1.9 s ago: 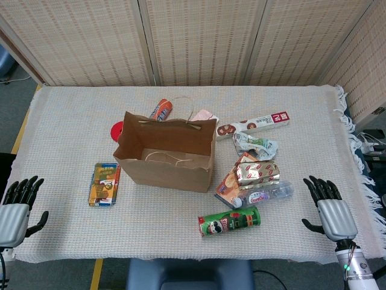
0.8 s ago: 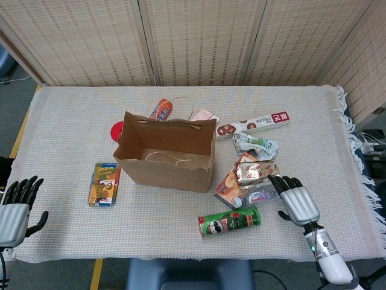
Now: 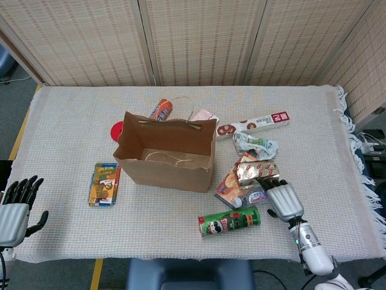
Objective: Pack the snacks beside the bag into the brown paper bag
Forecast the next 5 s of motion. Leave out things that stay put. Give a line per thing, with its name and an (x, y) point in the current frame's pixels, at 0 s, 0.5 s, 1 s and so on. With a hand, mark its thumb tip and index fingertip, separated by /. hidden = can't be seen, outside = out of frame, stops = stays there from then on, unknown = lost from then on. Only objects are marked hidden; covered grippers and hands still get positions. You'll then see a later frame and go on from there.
clear plastic water bottle: (264, 195) (263, 197) (267, 183) (247, 150) (198, 134) (163, 138) (159, 142) (178, 146) (191, 152) stops
gold and red foil snack packet: (257, 173) (255, 171) (255, 169) (255, 170) (255, 171) (255, 171) (255, 171) (255, 171) (255, 171) (255, 171) (253, 166)
right robot hand: (268, 210)/(256, 178) (264, 208)/(256, 182) (267, 192)/(264, 171) (248, 161)/(243, 132) (205, 146)/(195, 113) (170, 147)/(163, 120) (165, 153)/(155, 117) (185, 147)/(176, 103) (234, 139)/(233, 93) (266, 172)/(264, 131) (252, 177)/(247, 144)

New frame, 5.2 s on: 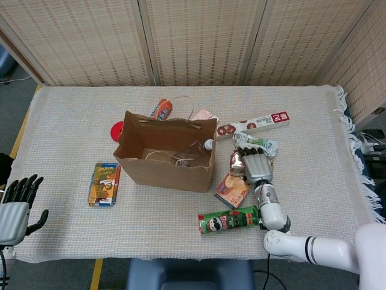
gold and red foil snack packet: (252, 164) (256, 162) (260, 122) (205, 118) (176, 124) (175, 143) (178, 152) stops
right robot hand: (244, 178)/(238, 149) (251, 171)/(250, 149) (253, 133)/(258, 105) (203, 130)/(201, 101) (173, 136)/(170, 109) (176, 142)/(169, 104) (207, 156)/(196, 111) (249, 176)/(235, 132) (251, 206)/(228, 175) (242, 236)/(214, 203) (227, 238)/(202, 209)

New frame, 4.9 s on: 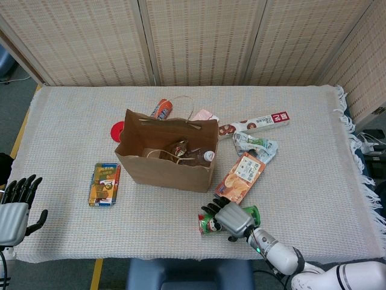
green Pringles can: (229, 220) (233, 226) (238, 204) (237, 157) (192, 124) (171, 122) (171, 136) (154, 140) (159, 153) hidden hidden
right robot hand: (229, 239)/(202, 208) (218, 236)/(202, 214) (222, 215)/(210, 188) (223, 170)/(218, 133) (180, 140)/(173, 98) (159, 134)/(154, 99) (153, 147)/(146, 105) (187, 149)/(183, 104) (243, 163)/(240, 119) (258, 190)/(240, 156) (252, 186)/(235, 168)

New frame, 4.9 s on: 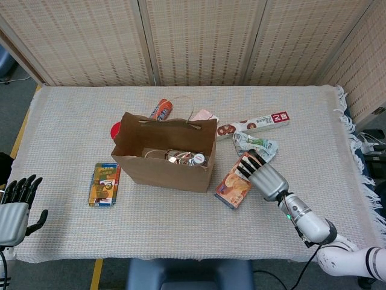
orange and blue cookie box: (240, 180) (240, 180) (239, 179) (241, 183) (251, 160) (247, 123) (209, 106) (197, 115) (185, 129) (184, 137) (186, 138)
right robot hand: (253, 185)/(237, 168) (245, 187)/(229, 166) (238, 188)/(221, 165) (242, 194)/(227, 174) (258, 179)/(241, 146) (252, 150)/(234, 111) (208, 139)/(179, 115) (206, 140)/(169, 124) (201, 137)/(157, 128) (203, 133)/(157, 121) (236, 145)/(219, 105)

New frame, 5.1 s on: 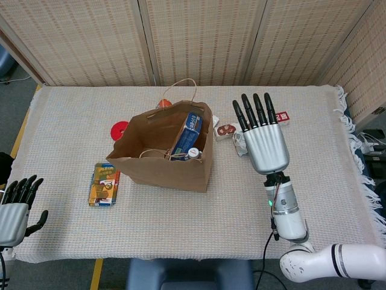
white and green snack pouch: (256, 147) (256, 147) (256, 147) (256, 147) (256, 147) (249, 150) (246, 133) (261, 97) (187, 126) (178, 123) (162, 125)
right robot hand: (244, 148)/(234, 101) (265, 169)/(266, 129) (259, 168)/(259, 133) (251, 162)/(251, 132) (247, 159)/(247, 134) (244, 157)/(243, 138) (244, 144)/(243, 121) (257, 111)/(260, 82) (192, 136)/(189, 112) (182, 133)/(178, 111) (166, 137)/(161, 114)

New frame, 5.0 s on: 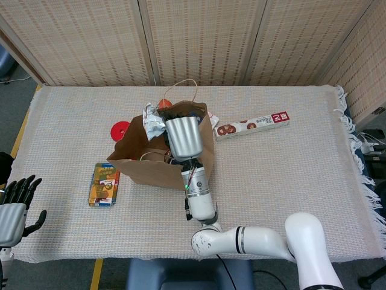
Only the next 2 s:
white and green snack pouch: (162, 125) (169, 161) stops
right robot hand: (166, 137)/(161, 114) (166, 140)/(159, 101) (194, 146)/(190, 103) (255, 177)/(253, 135) (293, 209)/(292, 170)

